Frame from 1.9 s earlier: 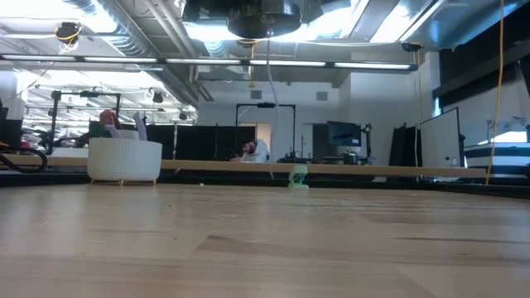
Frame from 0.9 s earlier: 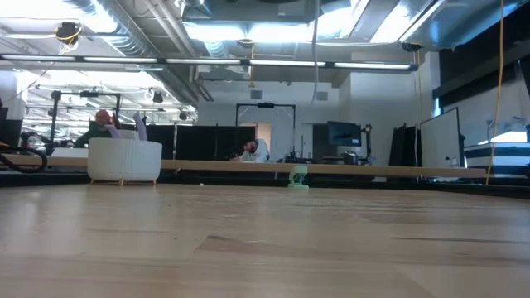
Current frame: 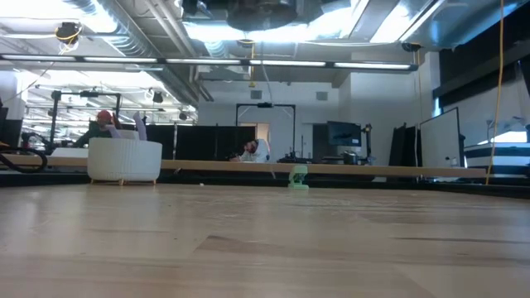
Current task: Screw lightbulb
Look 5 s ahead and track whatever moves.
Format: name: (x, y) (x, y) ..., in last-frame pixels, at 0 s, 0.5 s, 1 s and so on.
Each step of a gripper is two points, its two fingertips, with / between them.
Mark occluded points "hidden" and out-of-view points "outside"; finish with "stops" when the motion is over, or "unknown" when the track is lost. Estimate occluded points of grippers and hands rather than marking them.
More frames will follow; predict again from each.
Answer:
brushed metal lamp base: (262, 7) (263, 7) (268, 5) (272, 2) hidden (272, 1) (277, 5) (278, 6) (277, 6) (265, 7) (253, 9)
robot's left gripper: (264, 2)/outside (264, 2)/outside outside outside outside outside outside outside outside (257, 2)/outside (253, 8)/outside

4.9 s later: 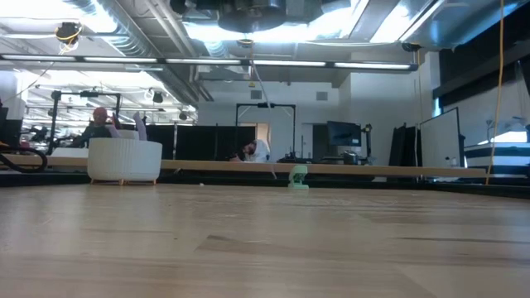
brushed metal lamp base: (253, 9) (253, 7) (255, 0) hidden (267, 3) (263, 10) (262, 10) (266, 4) (271, 0) (273, 2) (270, 9)
robot's left gripper: (253, 7)/outside (254, 6)/outside outside outside outside (264, 9)/outside (264, 8)/outside outside outside outside outside

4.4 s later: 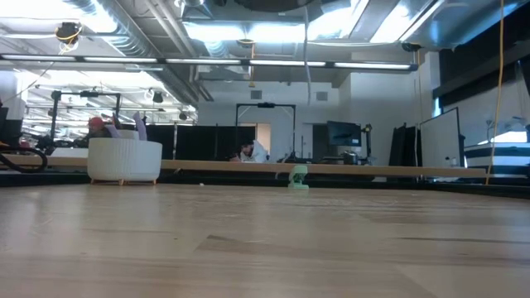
brushed metal lamp base: (273, 1) (270, 7) (267, 14) (262, 15) (256, 16) (253, 11) (263, 4) (267, 54) (269, 118) (271, 169) (270, 171)
white lightbulb: hidden hidden hidden hidden hidden hidden hidden hidden hidden (340, 130) (342, 158)
robot's left gripper: outside outside (272, 11)/outside (259, 13)/(272, 3) (258, 15)/(272, 3) (257, 13)/(270, 4) outside (266, 37)/(273, 29) (268, 133)/(274, 133) (282, 172)/(286, 174) (281, 170)/(283, 177)
robot's right gripper: outside outside outside outside outside outside outside outside (321, 81)/(319, 85) (338, 146)/(338, 148) (346, 180)/(345, 179)

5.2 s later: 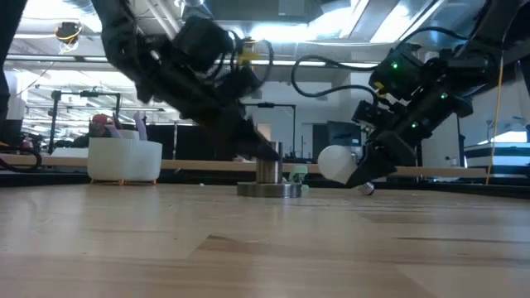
white lightbulb: (343, 169) (342, 179) (342, 179) (344, 179) (355, 179) (382, 179) (414, 180) (431, 180) (414, 179) (394, 179) (366, 179)
robot's left gripper: (277, 155)/(279, 160) (265, 97)/(266, 95) (238, 67)/(238, 59) (186, 40)/(185, 37) (169, 57)/(169, 56) (149, 51)/(149, 50) (136, 52)/(136, 52) (138, 70)/(138, 70) stops
robot's right gripper: (345, 186)/(345, 185) (345, 194)/(346, 192) (362, 119)/(358, 129) (387, 68)/(387, 68) (405, 66)/(402, 71) (414, 83)/(411, 87) (420, 77)/(417, 81) (412, 82)/(409, 85) (410, 90)/(407, 94) stops

